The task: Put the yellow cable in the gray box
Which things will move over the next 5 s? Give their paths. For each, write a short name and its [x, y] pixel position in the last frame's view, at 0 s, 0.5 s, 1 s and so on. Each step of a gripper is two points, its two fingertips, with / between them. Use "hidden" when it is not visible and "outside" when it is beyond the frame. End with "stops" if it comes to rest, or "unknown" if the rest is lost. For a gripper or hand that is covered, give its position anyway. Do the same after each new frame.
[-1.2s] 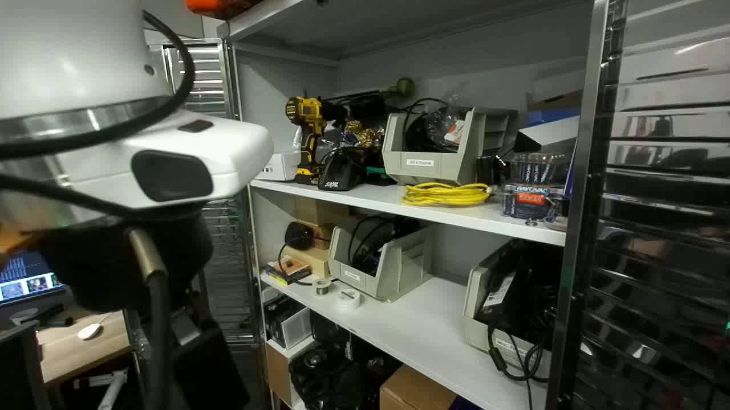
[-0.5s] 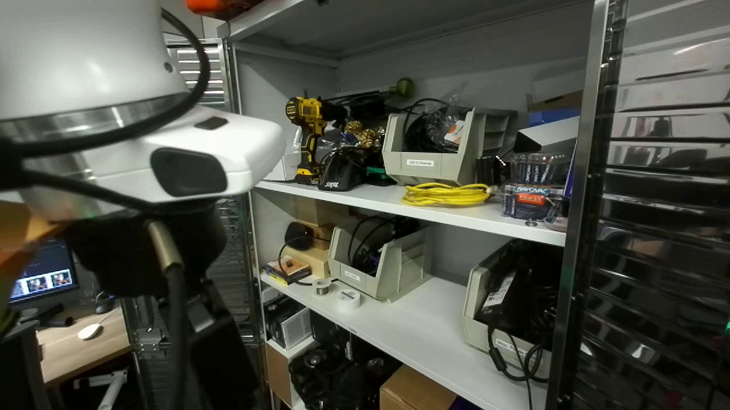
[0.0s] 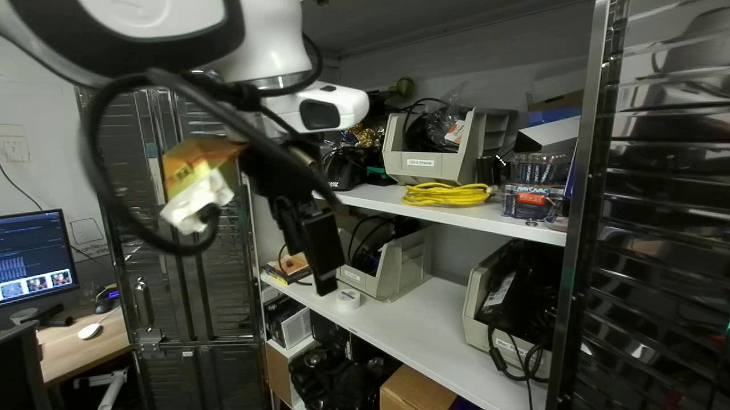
yellow coiled cable: [446, 194] [446, 194] [446, 194] [446, 194] [446, 194] [446, 194] [432, 196] [406, 195] [389, 177] [416, 135] [425, 126]
gripper: [326, 293]/[297, 257] [407, 219]/[380, 193] [454, 188]/[430, 167] [450, 197]/[430, 179] [460, 208]/[438, 194] [463, 217]/[445, 205] [452, 211]/[447, 209] [428, 210]/[425, 209] [409, 188]/[407, 186] [429, 151]/[427, 148] [450, 123]/[448, 121]

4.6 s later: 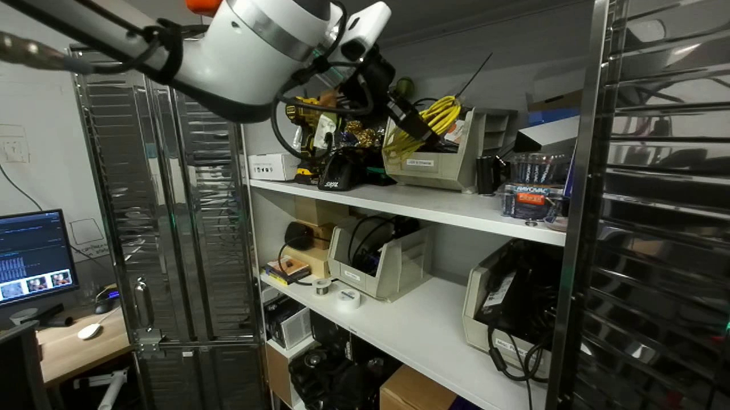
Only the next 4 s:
gripper: [437, 142]/[435, 140] [449, 121]/[447, 119] [447, 122]/[445, 120] [449, 123]/[440, 115] [443, 130]/[424, 119] [431, 119]/[408, 114] [432, 133]/[403, 134] [424, 184]/[391, 184] [382, 231]/[342, 229]

